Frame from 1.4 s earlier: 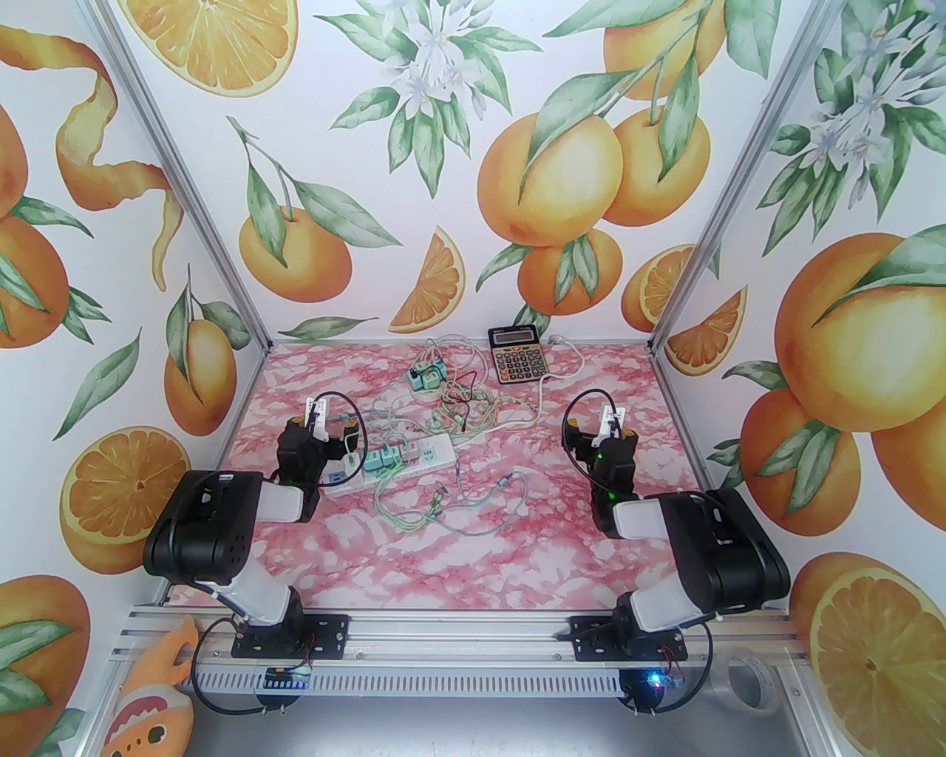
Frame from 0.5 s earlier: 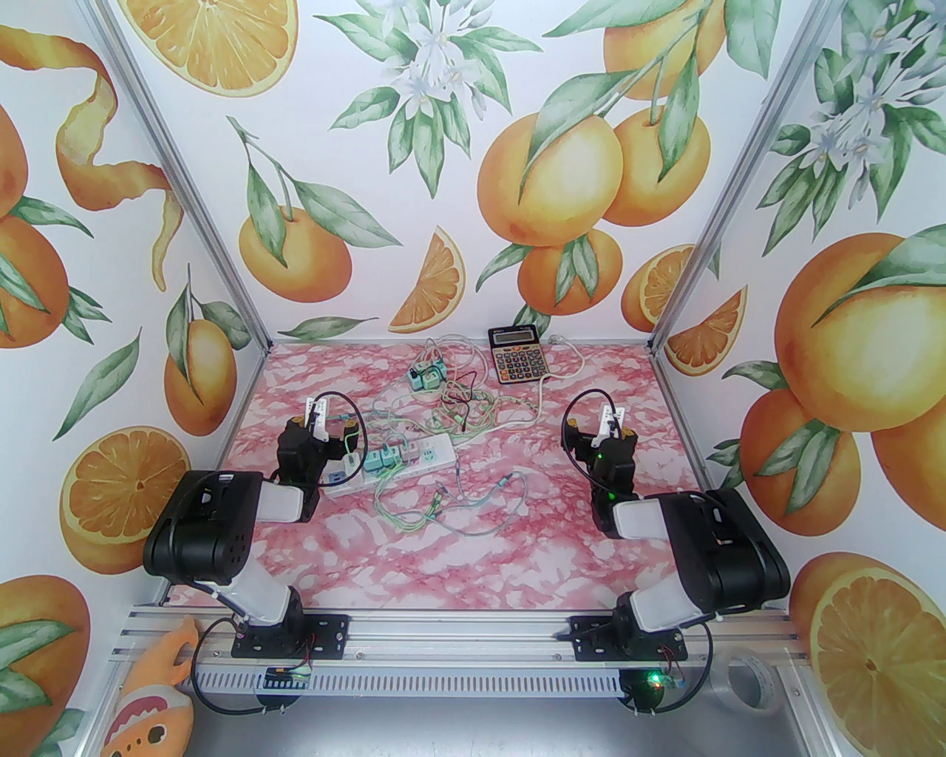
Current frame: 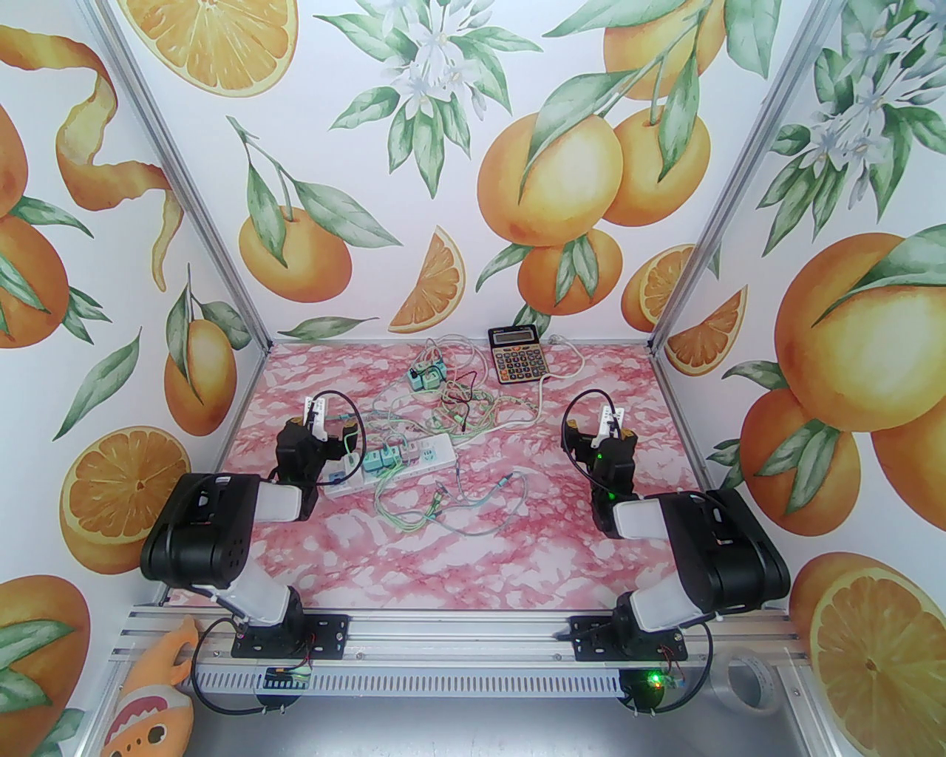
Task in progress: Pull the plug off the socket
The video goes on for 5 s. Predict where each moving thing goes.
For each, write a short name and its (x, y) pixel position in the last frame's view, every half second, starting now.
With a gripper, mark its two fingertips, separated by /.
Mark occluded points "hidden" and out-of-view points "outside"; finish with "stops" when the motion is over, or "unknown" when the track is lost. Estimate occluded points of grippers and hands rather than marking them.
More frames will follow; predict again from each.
white power strip: (389, 464) (389, 464) (389, 464) (389, 464) (389, 464) (410, 469) (442, 474) (458, 473) stops
white charger plug: (352, 464) (352, 464) (352, 464) (352, 464) (352, 464) (378, 472) (418, 480) (440, 481) (440, 481) (440, 481) hidden
teal charger plug: (372, 461) (372, 461) (372, 461) (372, 461) (372, 461) (396, 466) (433, 470) (452, 467) stops
teal charger plug: (392, 457) (392, 457) (392, 457) (392, 457) (392, 457) (415, 461) (448, 461) (464, 457) stops
pale pink charger plug: (409, 451) (409, 451) (409, 451) (409, 451) (409, 451) (432, 453) (463, 451) (476, 445) stops
left gripper: (290, 420)/(352, 420) (297, 434)/(339, 443) (303, 447)/(326, 465) (312, 455)/(320, 478) (324, 455)/(326, 476) (354, 463)/(350, 483) (397, 468)/(386, 489) (418, 458)/(406, 481) (411, 464)/(400, 487) (426, 485)/(412, 508) (448, 483)/(430, 504)
right gripper: (572, 420)/(631, 430) (547, 426)/(590, 425) (522, 432)/(549, 419) (493, 447)/(507, 426) (456, 474)/(464, 451) (461, 475)/(460, 454) (492, 456)/(484, 439) (511, 444)/(502, 428) (507, 456)/(499, 434) stops

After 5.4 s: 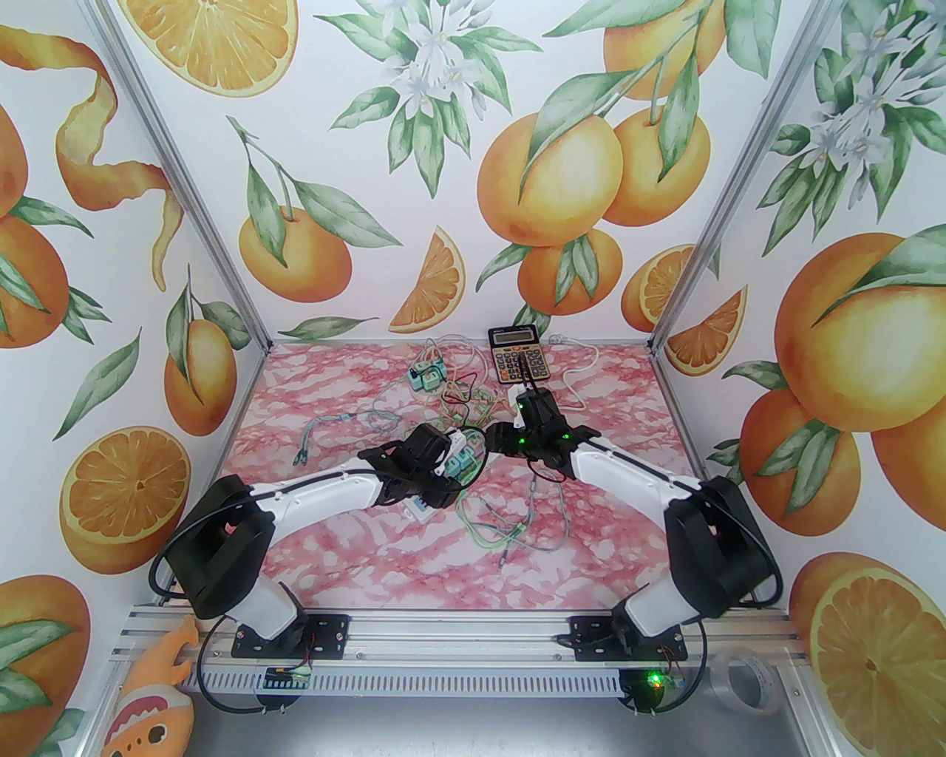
left gripper: (451, 476)/(433, 495) (456, 478)/(440, 492) (460, 479)/(445, 489) (461, 480)/(445, 489) (443, 473)/(429, 485) (393, 459)/(384, 474) (343, 468)/(346, 484) (341, 468)/(346, 485) (350, 470)/(351, 488) (342, 462)/(342, 495) (351, 456)/(349, 491)
right gripper: (504, 454)/(494, 432) (506, 449)/(495, 430) (508, 445)/(495, 429) (508, 445)/(495, 429) (510, 445)/(496, 429) (513, 444)/(499, 428) (510, 434)/(497, 415) (513, 438)/(500, 417) (514, 441)/(501, 421) stops

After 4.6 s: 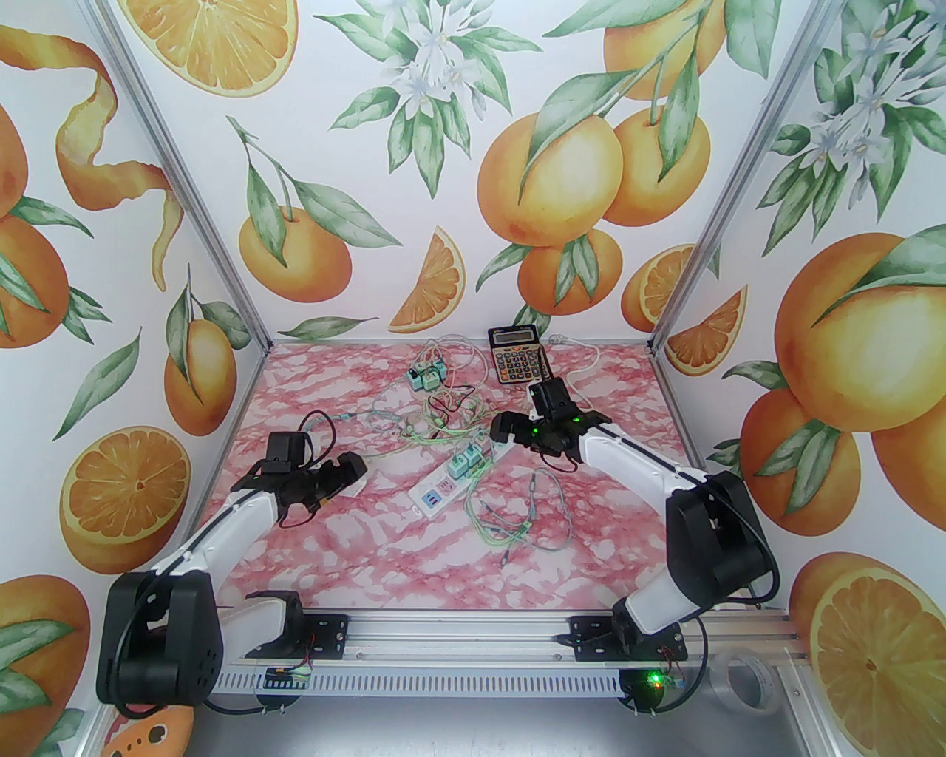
left gripper: (340, 460)/(340, 497) (354, 456)/(352, 489) (369, 451)/(363, 482) (390, 448)/(382, 476) (434, 449)/(423, 476) (458, 454)/(443, 480) (463, 456)/(449, 479) (467, 457)/(453, 477) (471, 459)/(457, 476) stops

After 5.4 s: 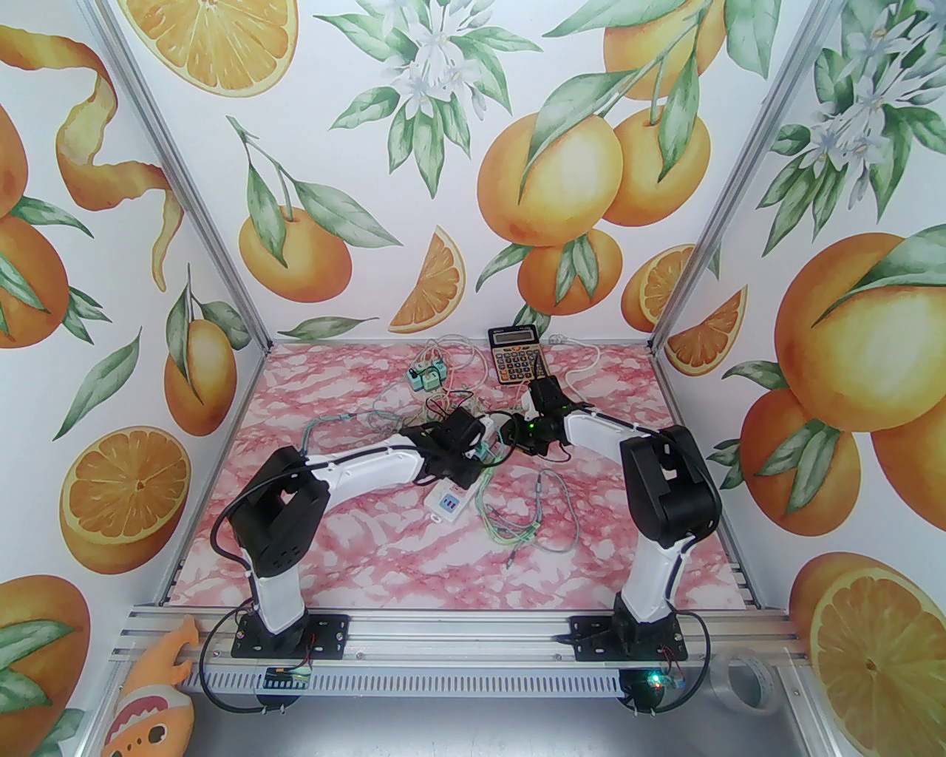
left gripper: (475, 461)/(460, 475) (467, 455)/(452, 469) (460, 448)/(445, 463) (444, 448)/(429, 463) (438, 437)/(423, 452) (473, 419)/(458, 434) (505, 404)/(491, 418) (536, 410)/(521, 425) (558, 424)/(542, 440) (562, 432)/(543, 450) (553, 432)/(531, 453)
right gripper: (517, 448)/(500, 430) (516, 447)/(499, 430) (514, 446)/(498, 429) (513, 446)/(497, 429) (513, 446)/(497, 429) (516, 447)/(499, 430) (541, 447)/(528, 427) (590, 448)/(587, 426) (615, 452)/(618, 428) (612, 455)/(614, 431) (599, 460)/(601, 436)

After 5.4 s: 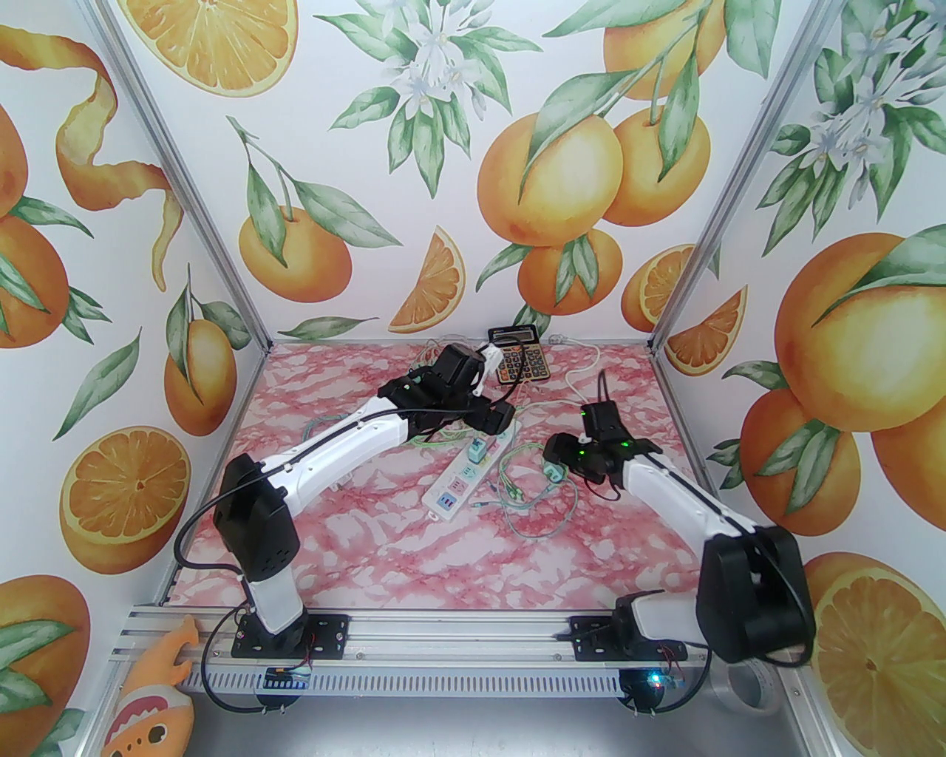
teal charger plug: (554, 472) (554, 475) hidden hidden hidden (612, 479) stops
left gripper: (501, 410)/(480, 430) (492, 411)/(471, 433) (485, 417)/(464, 439) (476, 430)/(456, 453) (472, 441)/(453, 465) (486, 444)/(468, 465) (486, 444)/(471, 460) (483, 445)/(470, 458) (483, 443)/(469, 458) (482, 442)/(469, 457) (488, 422)/(475, 437)
right gripper: (557, 472)/(562, 450) (547, 478)/(562, 470) (597, 482)/(613, 475) (575, 474)/(581, 457) (551, 465)/(548, 442) (523, 456)/(514, 433) (514, 448)/(499, 429) (511, 446)/(495, 429) (510, 446)/(494, 428) (508, 445)/(494, 427) (520, 437)/(506, 418)

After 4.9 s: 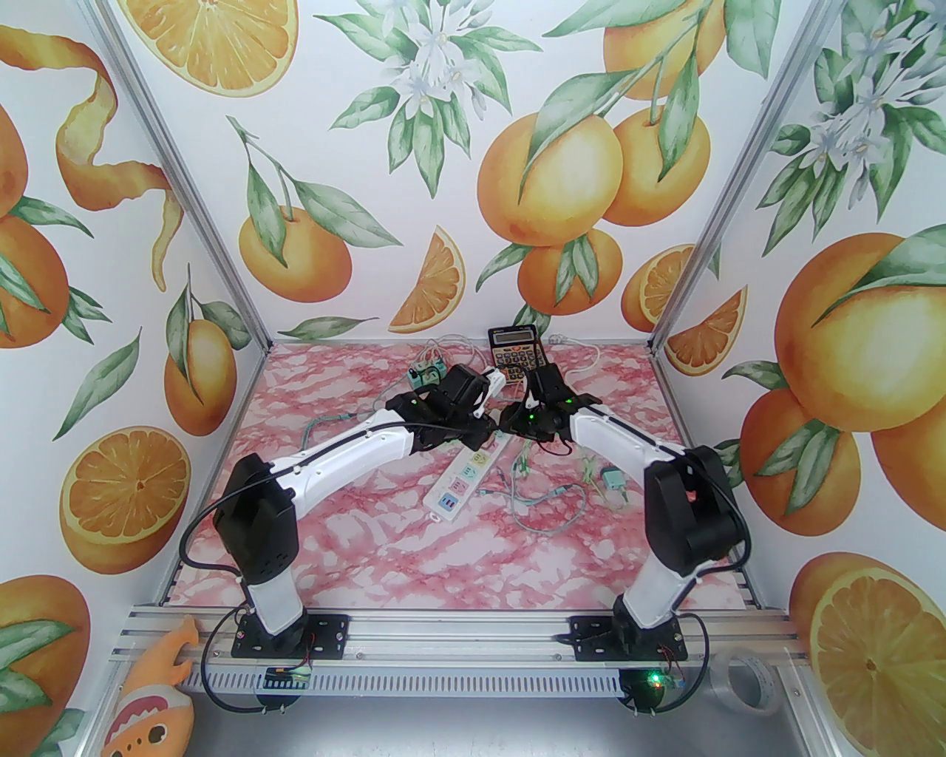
left gripper: (486, 424)/(473, 439) (495, 412)/(482, 427) (528, 433)/(514, 448) (554, 452)/(541, 467) (572, 492)/(560, 509) (588, 516)/(578, 534) (590, 509)/(572, 540) (543, 472)/(524, 499) (497, 436)/(475, 459) (483, 435)/(462, 457) (489, 426)/(471, 447)
right gripper: (516, 436)/(501, 418) (535, 439)/(525, 417) (571, 441)/(566, 417) (625, 464)/(630, 441) (652, 473)/(664, 449) (653, 473)/(665, 450) (652, 473)/(664, 450) (613, 466)/(621, 441) (574, 458)/(578, 433) (538, 450)/(533, 426) (520, 439)/(510, 418)

